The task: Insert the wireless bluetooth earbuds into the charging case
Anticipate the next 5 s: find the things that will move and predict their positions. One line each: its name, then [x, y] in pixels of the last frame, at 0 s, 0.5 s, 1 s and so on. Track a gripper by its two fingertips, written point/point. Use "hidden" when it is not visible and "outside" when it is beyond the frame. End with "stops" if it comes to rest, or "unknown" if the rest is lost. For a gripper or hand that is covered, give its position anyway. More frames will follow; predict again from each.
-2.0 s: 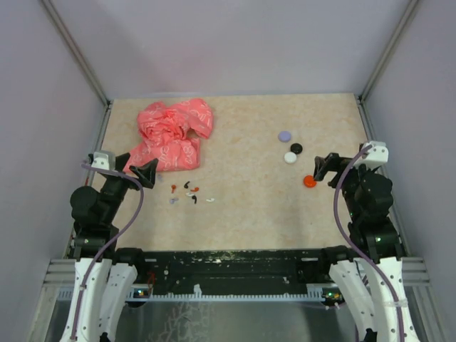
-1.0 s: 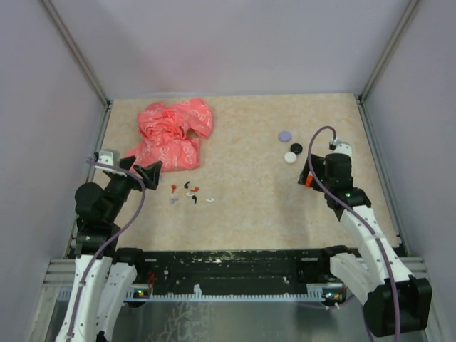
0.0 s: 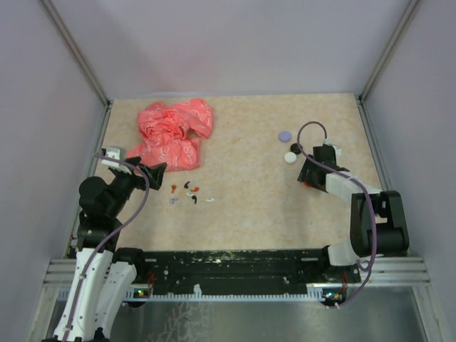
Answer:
orange charging case: [309, 181] [307, 182] hidden hidden [227, 185] [224, 187] hidden [218, 188] [215, 184] stops
robot's left gripper: [142, 157]/[165, 163] [143, 157]/[166, 163] [160, 162]/[179, 168] [183, 172]/[194, 175] [205, 182]/[211, 185] [218, 189]/[222, 191] [222, 192]/[223, 192] [218, 188]/[219, 189] [211, 186]/[212, 187] stops
robot's right gripper: [303, 180]/[318, 186] [302, 179]/[314, 182] [287, 183]/[298, 184] [247, 179]/[257, 172] [226, 189]/[232, 177] [220, 193]/[224, 180] [218, 196]/[222, 181] [224, 190]/[231, 167] [222, 185]/[229, 165] [216, 184]/[220, 166] [216, 185]/[219, 168]

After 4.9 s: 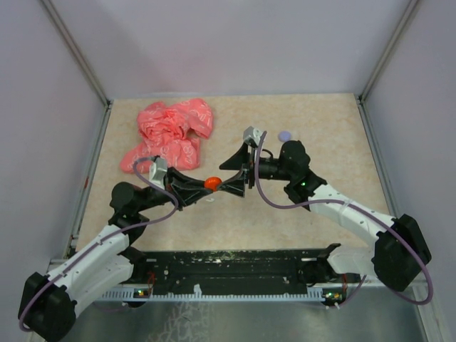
robot's right gripper: [216, 185]/[219, 167] [217, 185]/[221, 167] [218, 184]/[222, 167] [222, 180]/[227, 160] [224, 187]/[227, 167] [219, 188]/[220, 171] [217, 187]/[217, 176] [216, 186]/[215, 178] [215, 183]/[215, 180] [217, 186]/[217, 183] [219, 187]/[219, 184]

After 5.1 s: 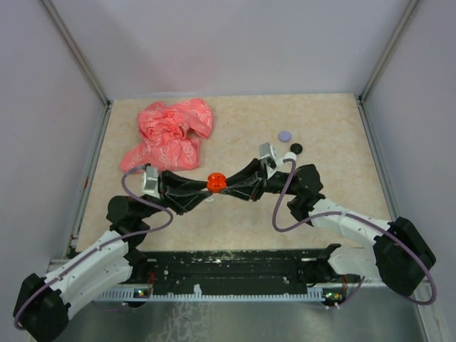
orange charging case: [217, 182] [217, 182] [217, 182] [218, 181] [219, 181] [224, 181] [233, 183] [243, 179] [246, 176] stops
robot's left gripper: [210, 184]/[211, 191] [212, 184]/[213, 189] [213, 186]/[213, 186] [212, 187]/[212, 187] [212, 186]/[212, 186] [208, 179]/[211, 186] [178, 171]/[198, 176] [181, 176]/[203, 179] [190, 182]/[207, 185] [194, 185]/[203, 188] [194, 187]/[200, 189]
robot's right gripper: [219, 187]/[219, 184] [219, 188]/[219, 185] [220, 190]/[219, 181] [217, 190]/[217, 181] [216, 189]/[216, 185] [226, 184]/[226, 180] [234, 188]/[235, 184] [242, 187]/[244, 183] [246, 182]/[248, 178] stops

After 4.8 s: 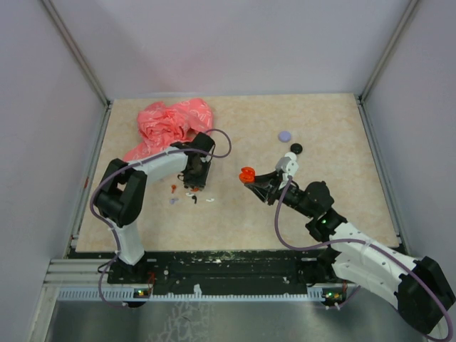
orange charging case: [247, 175] [247, 175] [247, 175] [246, 174] [243, 173] [242, 169] [240, 167] [238, 167] [236, 168] stops
orange earbud: [195, 190] [195, 190] [195, 190] [195, 190] hidden hidden [222, 161] [228, 165] [230, 168] [232, 169] [233, 170]
robot's left gripper: [194, 187]/[201, 189] [194, 189]/[200, 190] [195, 190]/[198, 191] [196, 187]/[198, 187] [207, 168]/[209, 168] [215, 159]/[216, 160] [222, 160]/[223, 161] [227, 165]/[227, 166] [228, 166]/[228, 167] [230, 169]/[230, 171] [234, 170]/[234, 171]
robot's right gripper: [246, 181]/[249, 178] [246, 181]/[249, 178] [246, 181]/[249, 178] [245, 181]/[248, 177] [242, 178]/[244, 175] [241, 172]/[244, 169] [239, 173]/[241, 169] [236, 172]/[238, 168] [234, 175]/[237, 170] stops

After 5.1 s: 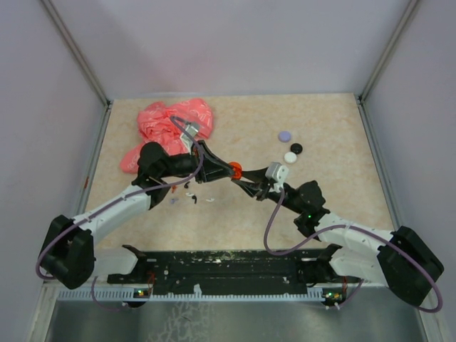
robot's left gripper: [235, 170]/[235, 171] [233, 171]/[233, 172] [233, 170]/[233, 172] [233, 169]/[233, 170] [231, 169]/[232, 170] [231, 167]/[232, 168] [230, 165]/[232, 167] [228, 163]/[232, 167] [226, 163]/[231, 166] [227, 164]/[231, 167] [229, 166]/[233, 169]

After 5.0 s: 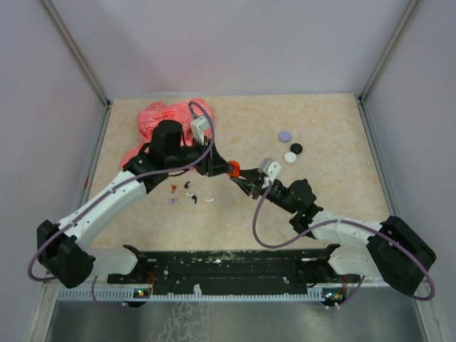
orange charging case: [232, 169] [232, 170] [234, 170] [236, 168] [241, 170] [243, 171] [244, 171] [244, 171] [244, 171] [243, 171] [240, 170]
orange earbud: [232, 170] hidden hidden [235, 169] [241, 171] [242, 172] [243, 172] [244, 172] [244, 173] [242, 173] [239, 172]
orange earbud: [173, 188] [173, 188] [173, 188] [173, 188] [173, 188] [173, 188] [173, 188] [173, 189] [174, 189] [183, 183] [195, 173]
robot's left gripper: [229, 166]/[233, 169] [232, 166]/[235, 168] [239, 171]/[242, 174] [226, 161]/[233, 166] [187, 171]/[197, 172] [168, 187]/[177, 187] [170, 184]/[177, 184] [171, 187]/[176, 187] [172, 187]/[175, 188] [180, 179]/[182, 179] [207, 164]/[209, 164]
robot's right gripper: [231, 175]/[233, 171] [231, 175]/[233, 172] [231, 177]/[234, 173] [234, 174]/[237, 170] [240, 176]/[243, 172] [242, 176]/[245, 173] [243, 177]/[246, 173] [243, 177]/[246, 173] [243, 177]/[246, 173] [242, 178]/[245, 175] [238, 175]/[241, 172]

